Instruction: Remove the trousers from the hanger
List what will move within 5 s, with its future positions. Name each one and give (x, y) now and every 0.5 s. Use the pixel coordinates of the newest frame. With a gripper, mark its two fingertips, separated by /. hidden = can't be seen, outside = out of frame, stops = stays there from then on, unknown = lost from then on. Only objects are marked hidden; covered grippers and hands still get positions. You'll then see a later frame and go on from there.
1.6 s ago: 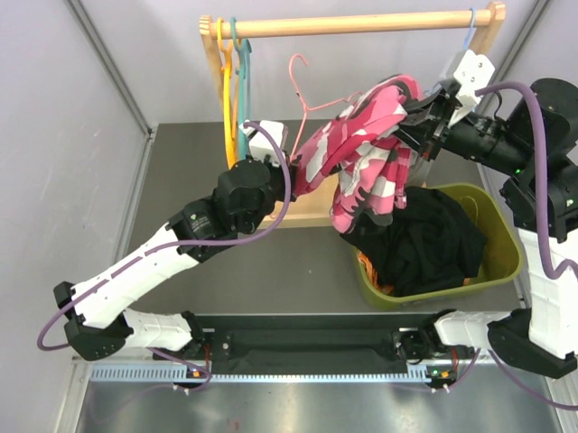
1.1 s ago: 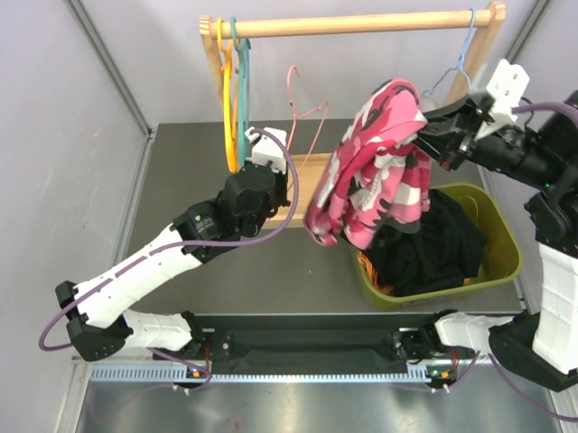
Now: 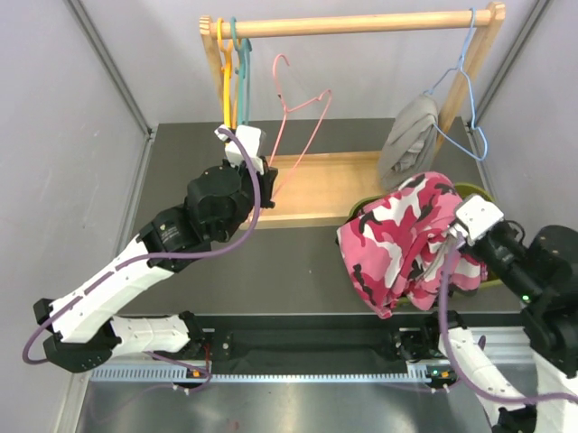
pink camouflage trousers: (408, 242) (415, 244) (421, 245) (428, 247) (430, 248) (431, 248) (432, 248) (434, 248) stops
pink wire hanger: (294, 133) (290, 118) (286, 102) (283, 87) (264, 83) (260, 87) (257, 90) (263, 95) (272, 96) (275, 96) (270, 97)
yellow plastic hanger: (228, 94) (228, 94) (228, 94) (228, 94) (221, 83) (220, 84) (220, 85) (237, 86) (247, 86) (251, 85) (246, 86)
teal plastic hanger: (242, 90) (242, 90) (242, 90) (242, 90) (239, 83) (238, 84) (236, 85) (247, 88) (253, 87) stops
robot's left gripper: (275, 169)/(275, 169) (270, 167)/(270, 167) (267, 160)/(267, 160) (271, 128)/(271, 128) (260, 110)/(260, 110) (259, 123)/(272, 122) (235, 127)/(268, 128) (223, 162)/(255, 173) (242, 183)/(268, 201) (257, 190)/(279, 213) (261, 205)/(281, 229)
robot's right gripper: (457, 208)/(457, 208) (472, 202)/(473, 202) (473, 231)/(485, 226) (463, 234)/(498, 215) (460, 235)/(494, 216) (461, 236)/(496, 216) (479, 232)/(514, 208) (461, 220)/(499, 196) (457, 209)/(500, 187) (469, 197)/(516, 184) (517, 123)/(569, 127)

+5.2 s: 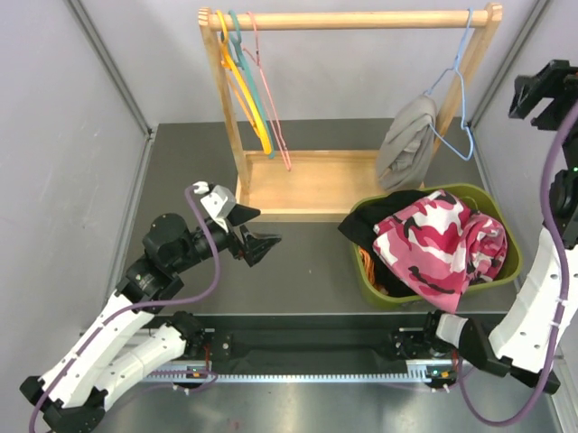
grey trousers: (406, 146) (406, 146) (405, 142) (400, 135) (389, 126) (360, 112) (326, 157) (306, 180) (308, 181) (315, 180) (318, 167)
blue wire hanger: (451, 97) (451, 97) (454, 98) (454, 96) (448, 92) (431, 94) (398, 129) (379, 152) (375, 157) (380, 158) (390, 158)
yellow plastic hanger: (244, 87) (239, 87) (235, 87) (232, 88) (229, 88) (226, 88) stops
teal plastic hanger: (251, 88) (247, 88) (244, 88) (242, 88) stops
robot's left gripper: (261, 211)/(281, 235) (263, 213)/(283, 236) (263, 213)/(284, 235) (263, 213)/(284, 235) (272, 216)/(291, 237) (273, 210)/(292, 232) (274, 203)/(294, 228) (277, 201)/(304, 224) (290, 183)/(320, 198) (307, 183)/(309, 185) (315, 158)/(317, 160)
robot's right gripper: (520, 74)/(566, 76) (469, 65)/(490, 67) (444, 73)/(463, 75) (458, 81)/(458, 81) (449, 73)/(449, 73) (434, 70)/(434, 70) (396, 122)/(396, 122) (379, 144)/(379, 144) (377, 148)/(377, 148) (381, 148)/(381, 148) (396, 143)/(396, 143)

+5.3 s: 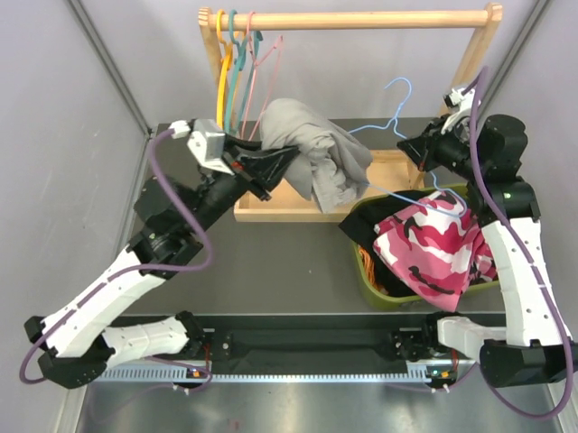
pink camouflage trousers: (438, 248) (438, 248) (438, 248) (438, 248) (438, 248) (438, 248) (438, 248) (444, 250) (453, 252) stops
grey trousers: (319, 153) (258, 199) (283, 210) (291, 219) (319, 202) (383, 174) (409, 183) (403, 225) (413, 243) (411, 245) (408, 245)
blue wire hanger: (397, 158) (402, 154) (431, 104) (424, 91) (414, 83) (421, 85) (416, 83) (412, 83) (416, 89) (419, 86) (422, 88)
robot's left gripper: (297, 142)/(299, 144) (252, 152)/(254, 155) (271, 191)/(273, 193) (280, 206)/(282, 209) (314, 175)/(315, 178) (391, 118)/(392, 122) (409, 146)/(409, 149) (374, 223)/(376, 224) (399, 248)/(405, 255) (373, 224)/(392, 251) (281, 229)/(307, 255)
robot's right gripper: (399, 142)/(399, 142) (403, 140)/(403, 140) (435, 87)/(435, 87) (432, 72)/(432, 72) (429, 101)/(464, 93) (464, 139)/(509, 135) (468, 166)/(508, 168) (462, 180)/(501, 182) (459, 189)/(498, 188) (458, 194)/(497, 192) (465, 194)/(507, 194)

